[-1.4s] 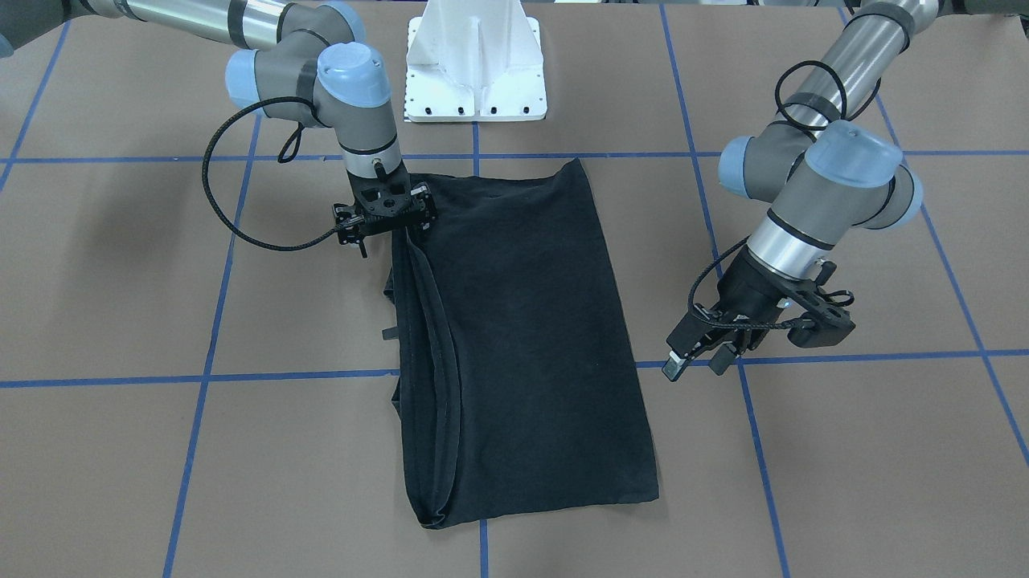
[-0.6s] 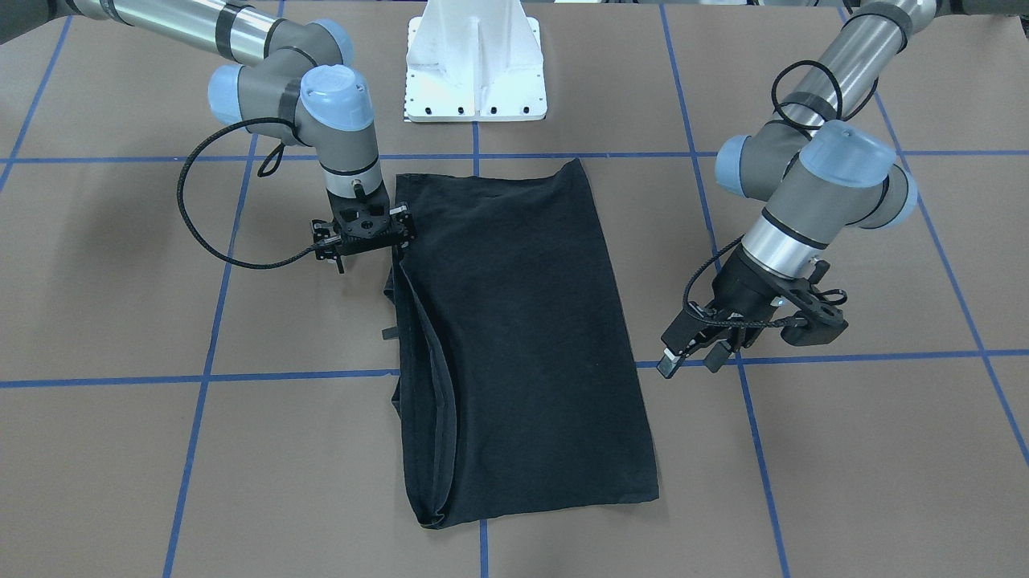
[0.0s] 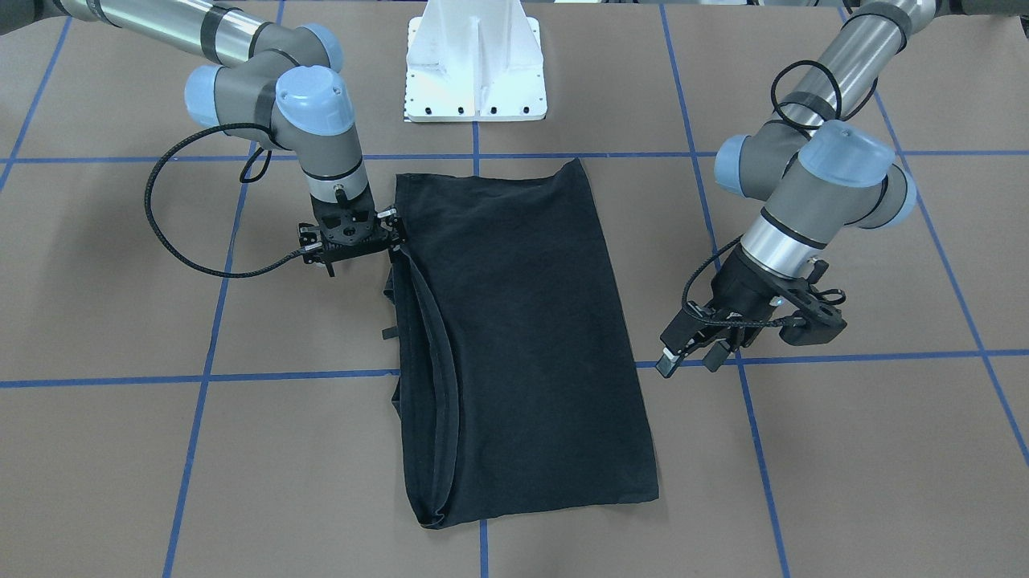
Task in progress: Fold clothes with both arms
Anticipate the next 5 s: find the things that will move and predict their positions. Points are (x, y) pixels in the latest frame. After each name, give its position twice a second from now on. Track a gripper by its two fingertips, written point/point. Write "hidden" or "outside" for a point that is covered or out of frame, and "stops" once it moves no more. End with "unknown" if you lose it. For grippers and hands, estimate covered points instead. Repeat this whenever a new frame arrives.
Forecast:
robot's right gripper: (390, 260)/(336, 273) (410, 252)/(355, 267) (438, 264)/(383, 280) (442, 278)/(387, 292) (424, 287)/(369, 301) (401, 298)/(346, 312) (385, 305)/(327, 321) (418, 311)/(358, 328) (450, 353)/(390, 368) (450, 369)/(391, 383) (441, 374)/(382, 388)

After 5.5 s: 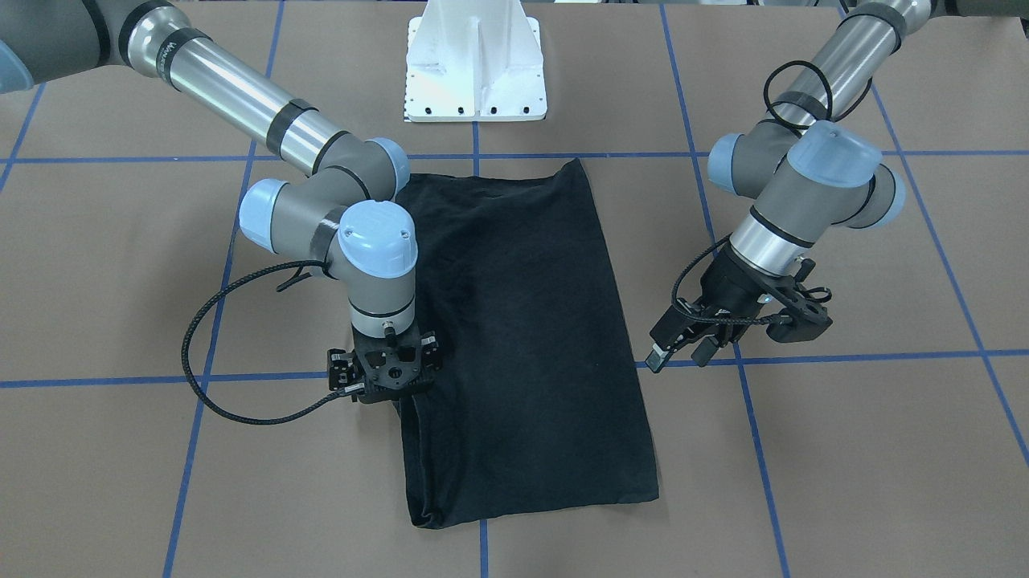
robot's left gripper: (695, 364)/(653, 369) (691, 364)/(649, 368) (683, 355)/(640, 357) (658, 300)/(617, 294) (623, 229)/(588, 221) (614, 193)/(585, 189) (606, 174)/(579, 173) (587, 173)/(559, 174) (579, 176)/(554, 177) (571, 179)/(554, 179) (568, 181)/(558, 182)
robot's right gripper: (420, 383)/(361, 396) (403, 390)/(342, 402) (409, 367)/(345, 384) (398, 306)/(335, 320) (392, 252)/(333, 265) (396, 228)/(344, 243) (400, 217)/(352, 231) stops

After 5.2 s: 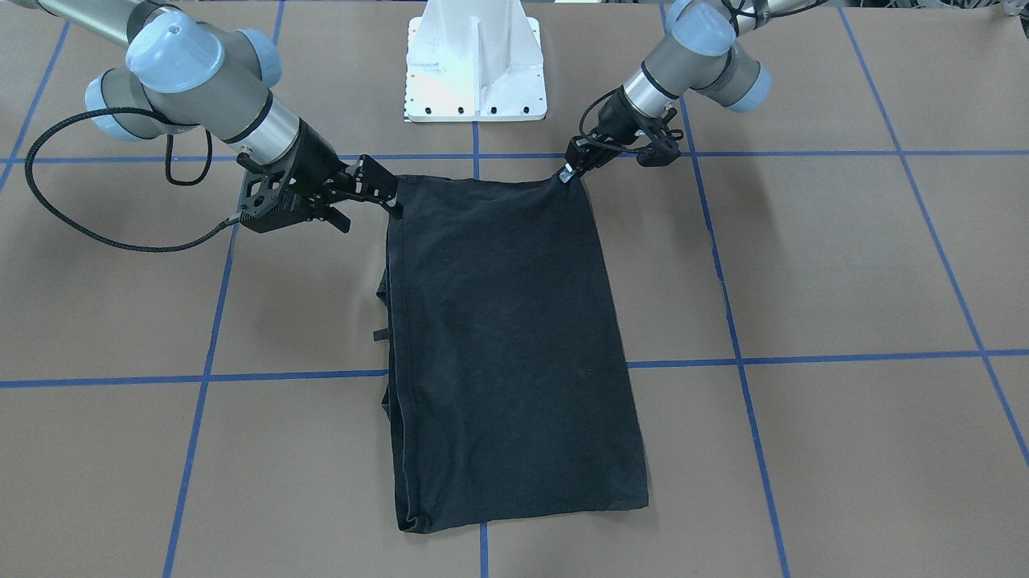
robot's left gripper: (563, 181)/(562, 181) (556, 169)/(555, 169) stops
robot's right gripper: (401, 214)/(353, 227) (419, 209)/(374, 214) (437, 200)/(393, 199) (435, 195)/(390, 192) (428, 195)/(383, 191) (425, 192)/(381, 188) stops

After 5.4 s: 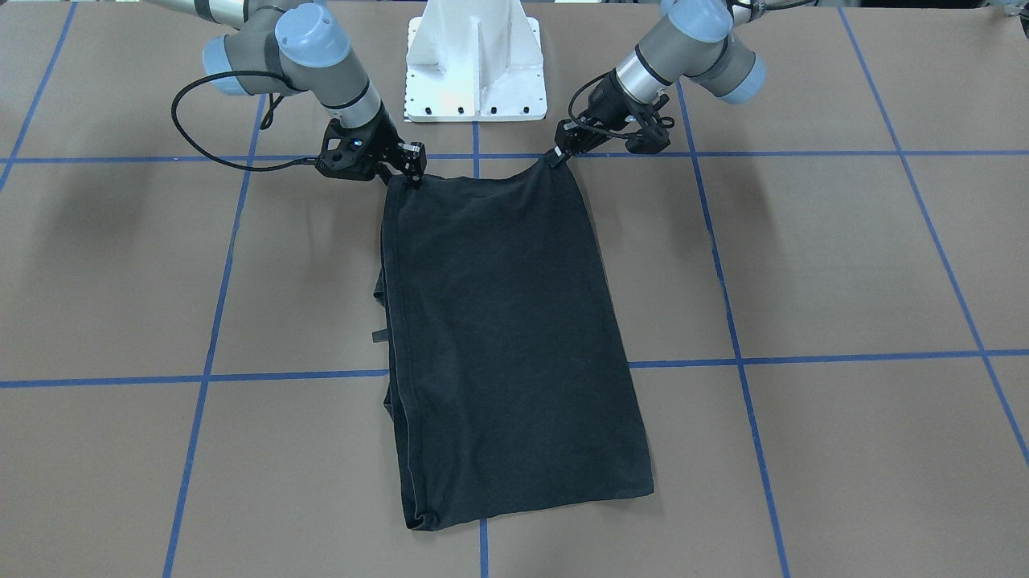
black garment: (508, 347) (508, 343) (508, 340) (503, 317) (496, 287) (488, 255) (488, 266) (488, 282) (489, 298) (491, 316) (492, 324)
robot's left gripper: (550, 166)/(549, 166) (550, 166)/(549, 166) (548, 160)/(547, 160) (552, 144)/(551, 144) (562, 126)/(561, 126) (551, 97)/(550, 97) (550, 87)/(549, 87) (567, 123)/(566, 123) (566, 218)/(564, 218) (602, 291)/(600, 291) (600, 336)/(599, 336)
robot's right gripper: (419, 185)/(391, 183) (413, 184)/(401, 183) (411, 179)/(409, 179) (401, 149)/(400, 149) (391, 111)/(389, 111) (395, 76)/(393, 76) (392, 95)/(391, 95) (389, 153)/(388, 153) (381, 202)/(379, 202) (381, 267)/(379, 267) (389, 322)/(387, 322)

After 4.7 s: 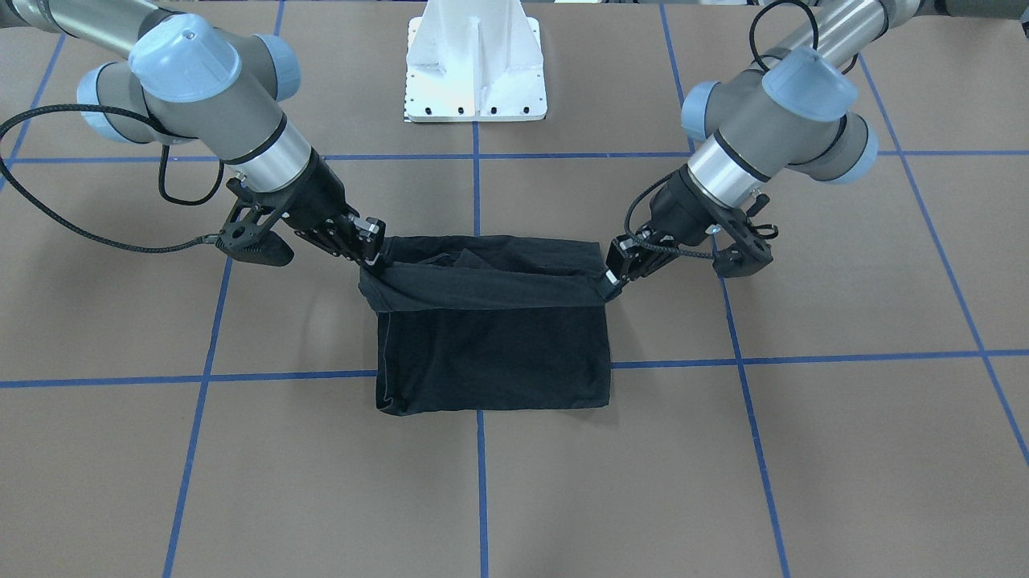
robot's left gripper: (603, 311)/(601, 311) (600, 343)/(598, 343) (599, 359)/(597, 360) (610, 359)/(586, 367) (619, 351)/(579, 363) (621, 347)/(579, 354) (648, 346)/(607, 354) (655, 344)/(614, 352) stops
robot's right gripper: (381, 288)/(380, 288) (391, 336)/(389, 335) (394, 353)/(390, 352) (399, 364)/(360, 355) (415, 351)/(360, 348) (459, 306)/(400, 328) (473, 290)/(421, 319) (474, 294)/(438, 317) (471, 301)/(439, 321) stops

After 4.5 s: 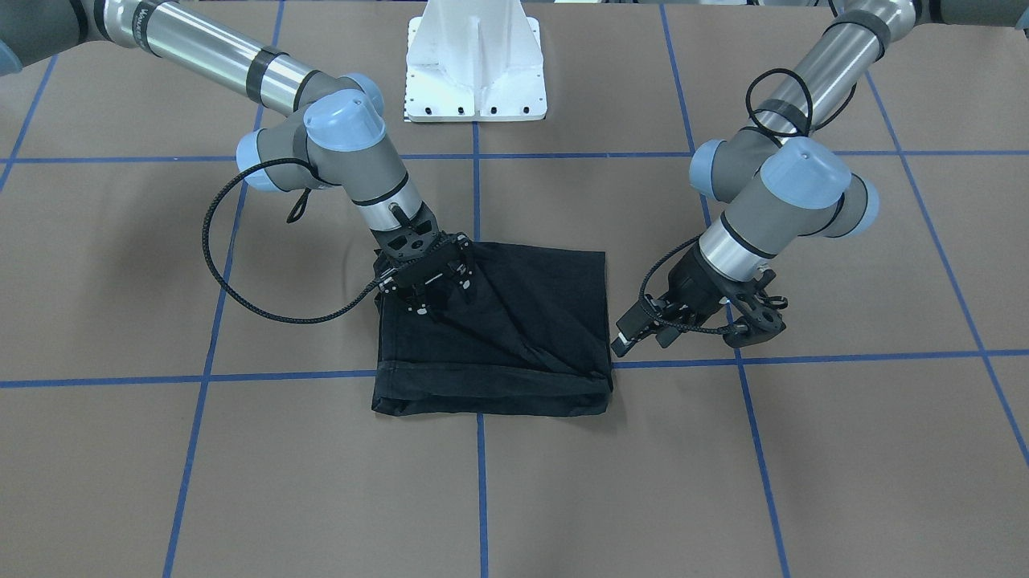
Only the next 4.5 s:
black garment: (492, 329) (492, 329) (492, 329) (492, 329) (492, 329) (492, 329) (485, 333) (477, 337) stops
robot's right gripper: (467, 301)/(438, 319) (465, 303)/(440, 318) (462, 306)/(439, 321) (450, 314)/(450, 315) (446, 317)/(446, 317) (420, 343)/(420, 343) (407, 360)/(406, 360) (377, 396)/(377, 397) (375, 413)/(372, 414) (392, 404)/(359, 419)

